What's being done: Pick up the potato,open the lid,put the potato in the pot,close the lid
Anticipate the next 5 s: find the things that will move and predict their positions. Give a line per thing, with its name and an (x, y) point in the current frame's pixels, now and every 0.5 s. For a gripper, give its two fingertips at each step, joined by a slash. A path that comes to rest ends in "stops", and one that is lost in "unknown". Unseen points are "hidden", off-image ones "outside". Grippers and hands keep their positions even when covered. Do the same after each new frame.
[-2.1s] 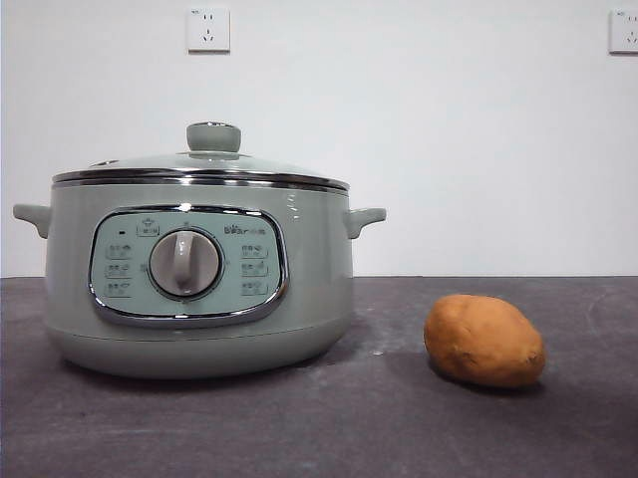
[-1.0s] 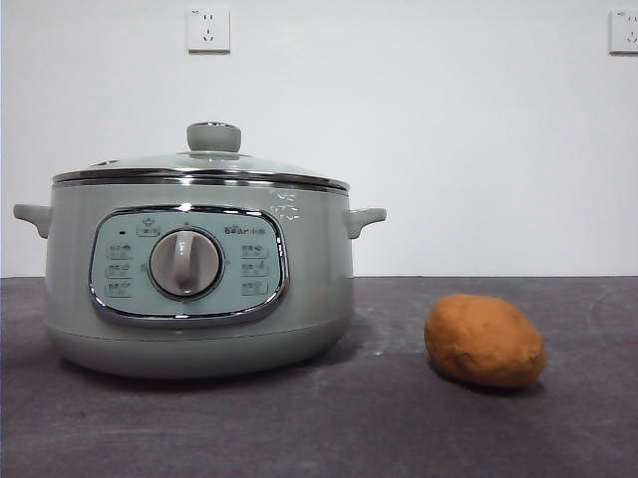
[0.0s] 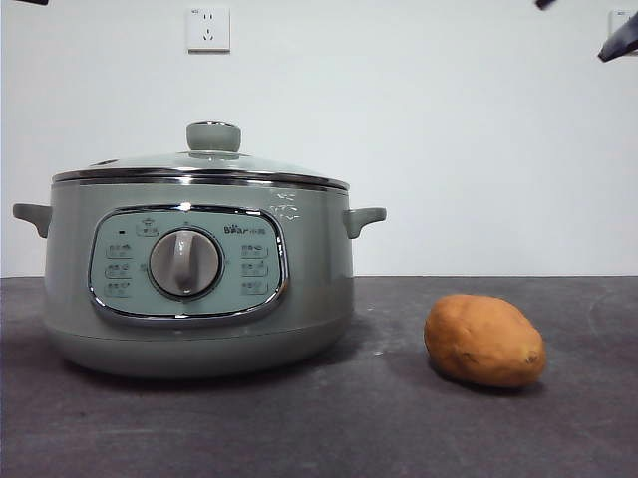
orange-brown potato: (484, 341) (484, 341) (489, 341) (521, 267) (570, 122) (582, 95) (539, 80) (411, 53) (250, 98) hidden hidden
left gripper: (45, 4)/(48, 1) outside outside outside (145, 73)/(209, 45) (195, 149)/(253, 140) (197, 151)/(245, 150) outside outside outside outside
right gripper: (539, 8)/(600, 60) (439, 165)/(542, 199) (426, 317)/(525, 316) (460, 274)/(551, 264) (504, 126)/(603, 116) (520, 100)/(616, 88) (479, 80)/(573, 81) (358, 41)/(445, 72) (201, 114)/(276, 137) (162, 257)/(240, 266) (158, 266)/(247, 276)

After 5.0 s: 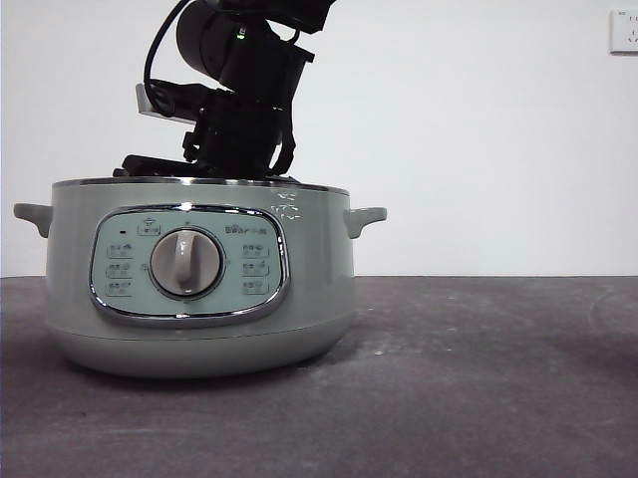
glass pot lid with knob: hidden (108, 12) (138, 63) (188, 146) (199, 159) stops
left gripper: outside outside outside (187, 127)/(238, 131) (196, 148)/(245, 150) (194, 144)/(253, 142) outside outside (141, 48)/(152, 39) (124, 71)/(136, 63) outside
right gripper: (158, 267)/(247, 277) outside outside outside outside outside outside outside (544, 28)/(551, 39) (546, 52)/(554, 64) (546, 52)/(554, 64)

